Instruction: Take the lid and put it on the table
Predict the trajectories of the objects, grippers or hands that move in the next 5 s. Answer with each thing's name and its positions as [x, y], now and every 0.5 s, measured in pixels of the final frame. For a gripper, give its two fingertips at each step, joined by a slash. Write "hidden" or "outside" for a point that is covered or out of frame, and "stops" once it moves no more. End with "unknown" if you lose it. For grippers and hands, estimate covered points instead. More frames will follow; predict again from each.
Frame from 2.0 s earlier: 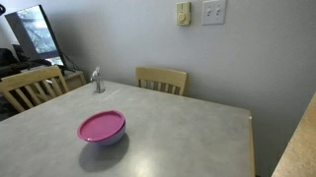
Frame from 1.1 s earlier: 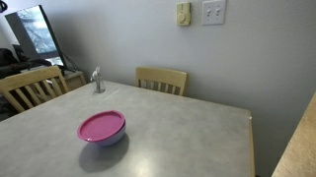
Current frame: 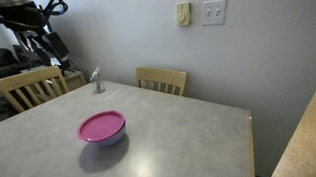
gripper: [68, 66]/[49, 62] [92, 76]/[75, 71] [101, 93]/[85, 86] [102, 95]/[86, 88] [102, 95]/[85, 89] [107, 102]/[90, 96] [116, 108]/[99, 103] [122, 116]/[106, 110] [123, 122]/[107, 116] [125, 125]/[107, 120] [126, 122]/[108, 119]

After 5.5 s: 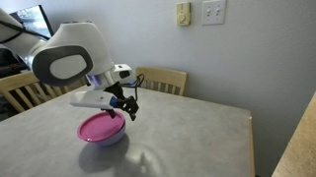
pink plastic lid: [101, 126] [101, 126] [101, 126] [100, 129] [102, 125] [102, 124] [103, 124] [101, 124] [98, 123] [89, 126] [80, 131]
gripper: [133, 119]/[115, 117] [133, 121]/[114, 118] [132, 129]/[113, 126] [129, 131]/[116, 129] [124, 130]/[122, 129] [124, 127]/[121, 127] [124, 126]/[121, 125] [122, 125]/[119, 125] [118, 121]/[115, 121] [108, 119]/[105, 118] [98, 118]/[96, 117]

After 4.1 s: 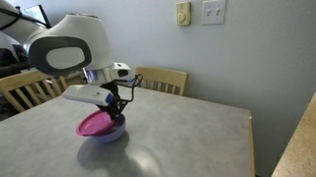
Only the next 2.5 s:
pink plastic lid: [97, 122] [88, 127] [79, 131] [72, 135] stops
gripper: [117, 120]/[114, 120] [106, 119]/[103, 118] [98, 118]/[95, 117] [90, 117]/[87, 116] [90, 113]/[87, 112] [94, 107]/[87, 107]

